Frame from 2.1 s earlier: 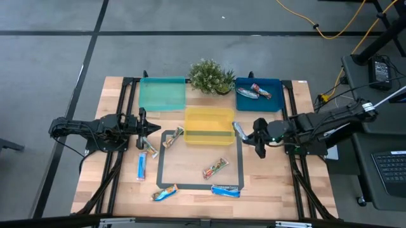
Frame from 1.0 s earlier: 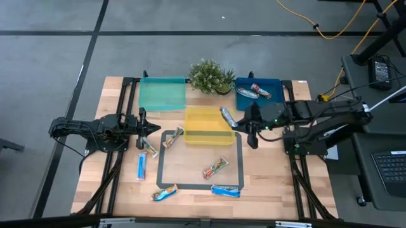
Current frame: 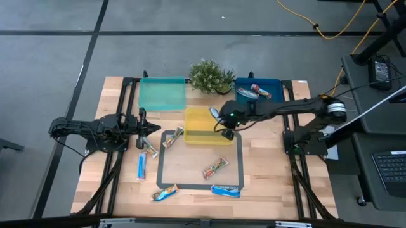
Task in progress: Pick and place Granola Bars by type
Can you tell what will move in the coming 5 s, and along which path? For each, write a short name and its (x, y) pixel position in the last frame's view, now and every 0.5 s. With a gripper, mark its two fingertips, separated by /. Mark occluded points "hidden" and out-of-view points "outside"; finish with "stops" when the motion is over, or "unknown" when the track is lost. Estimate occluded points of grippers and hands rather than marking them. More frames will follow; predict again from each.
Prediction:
blue and silver granola bar: (218, 117) (217, 120) (217, 123) (218, 125) stops
robot's right gripper: (222, 125)/(222, 123) (221, 130)/(222, 128) (222, 130)/(222, 128) (221, 131)/(223, 128) (222, 132)/(223, 127) (224, 131)/(225, 126) (228, 152)/(229, 146) (232, 170)/(231, 164) (232, 182)/(229, 176) (228, 186)/(225, 178) (227, 194)/(225, 180)

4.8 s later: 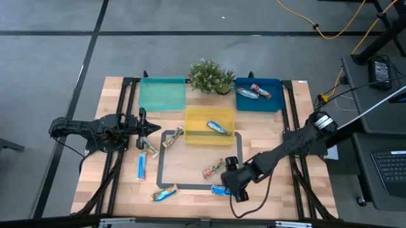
blue granola bar: (225, 191) (225, 191) (225, 191) (225, 191) (222, 187) (218, 176) (219, 140) (214, 120) stops
robot's right gripper: (228, 191)/(225, 177) (227, 194)/(226, 181) (229, 196)/(229, 183) (229, 192)/(229, 188) (226, 186)/(226, 184) (223, 180)/(224, 179) (224, 144)/(224, 143) (221, 124)/(221, 123) (214, 118)/(214, 117) (215, 124)/(215, 123) (214, 120)/(214, 120)

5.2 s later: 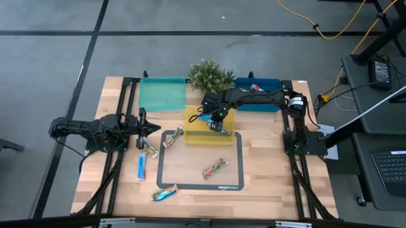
robot's left gripper: (161, 127)/(161, 128) (161, 127)/(161, 128) (161, 127)/(161, 128) (161, 127)/(161, 128) (161, 127)/(161, 128) (161, 127)/(161, 128) (161, 127)/(161, 127) (159, 123)/(159, 124) (167, 136)/(167, 137) (169, 164)/(169, 166) (162, 178)/(162, 182)
robot's right gripper: (214, 121)/(214, 120) (214, 122)/(215, 119) (219, 111)/(219, 108) (230, 115)/(230, 114) (228, 124)/(228, 124) (224, 125)/(224, 124) (233, 106)/(233, 106) (244, 116)/(244, 115) (243, 122)/(243, 121) stops

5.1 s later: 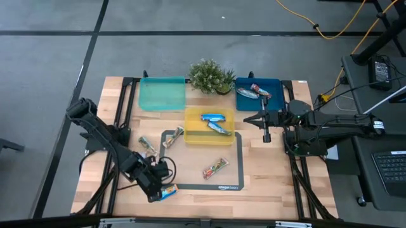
orange and blue granola bar: (165, 193) (165, 193) (166, 193) (167, 193) (167, 191) (171, 184) (180, 153) (200, 130) (210, 122) (215, 123) (216, 124)
robot's left gripper: (162, 181)/(163, 186) (161, 181)/(163, 194) (164, 187)/(166, 200) (164, 187)/(165, 197) (163, 190)/(163, 191) (172, 180)/(172, 181) (183, 150)/(183, 151) (202, 126)/(202, 127) (209, 117)/(210, 118) (214, 119)/(214, 120) (217, 118)/(218, 119)
robot's right gripper: (243, 121)/(243, 120) (244, 120)/(244, 119) (244, 120)/(244, 119) (244, 120)/(244, 119) (244, 120)/(244, 119) (244, 120)/(244, 119) (243, 120)/(243, 120) (239, 121)/(239, 121) (231, 128)/(230, 117) (227, 128)/(226, 113) (218, 135)/(216, 119)

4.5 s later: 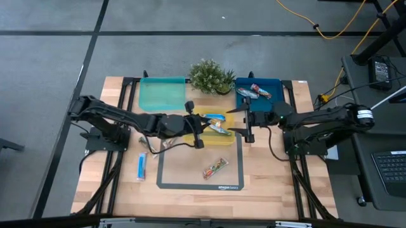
orange and blue granola bar: (215, 123) (216, 124) (216, 125) (216, 127) (221, 124) (235, 113) (242, 109) (242, 110) (244, 105) (246, 98) (246, 98)
robot's left gripper: (214, 119)/(214, 120) (217, 118)/(218, 119) (218, 120)/(218, 121) (217, 124)/(218, 125) (206, 126)/(208, 137) (187, 144)/(189, 155) (186, 150)/(188, 160) (187, 142)/(189, 152) (172, 106)/(178, 112) (156, 91)/(162, 96) (149, 83)/(156, 89)
robot's right gripper: (227, 128)/(226, 113) (218, 135)/(216, 119) (214, 133)/(212, 121) (214, 130)/(213, 125) (213, 129)/(213, 126) (227, 113)/(227, 109) (236, 111)/(237, 107) (236, 111)/(237, 107) (237, 109)/(238, 105) (241, 96)/(242, 93) (240, 95)/(241, 92)

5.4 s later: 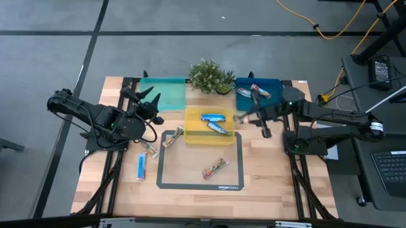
orange and blue granola bar: (244, 120) (246, 130) (249, 135) (250, 136) (242, 131) (235, 126) (229, 124) (224, 124) (221, 123) (217, 123) (214, 123)
robot's left gripper: (153, 86)/(159, 92) (157, 89)/(162, 95) (157, 89)/(162, 95) (157, 89)/(162, 95) (160, 93)/(165, 99) (173, 96)/(177, 104) (191, 97)/(195, 110) (203, 102)/(205, 116) (205, 106)/(206, 121) (206, 111)/(206, 125) (206, 110)/(206, 125)
robot's right gripper: (240, 122)/(239, 119) (247, 133)/(245, 129) (253, 139)/(250, 135) (256, 141)/(253, 138) (251, 138)/(249, 135) (236, 129)/(234, 125) (227, 126)/(226, 123) (226, 128)/(225, 124) (220, 127)/(219, 123) (216, 124)/(214, 121) (217, 129)/(215, 126)

